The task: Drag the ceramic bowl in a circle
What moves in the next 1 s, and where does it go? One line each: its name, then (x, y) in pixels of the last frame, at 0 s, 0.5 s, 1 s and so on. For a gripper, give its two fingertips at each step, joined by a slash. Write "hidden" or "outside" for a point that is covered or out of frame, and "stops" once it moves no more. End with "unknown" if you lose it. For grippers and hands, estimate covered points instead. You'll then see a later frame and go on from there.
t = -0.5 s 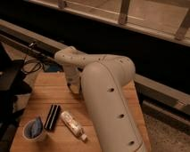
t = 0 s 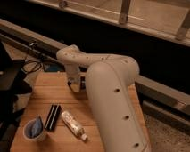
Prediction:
black ceramic bowl: (81, 84) (87, 91) (97, 103)
robot's right gripper: (76, 97)/(78, 89) (83, 97)/(84, 96) (90, 99)/(92, 97)

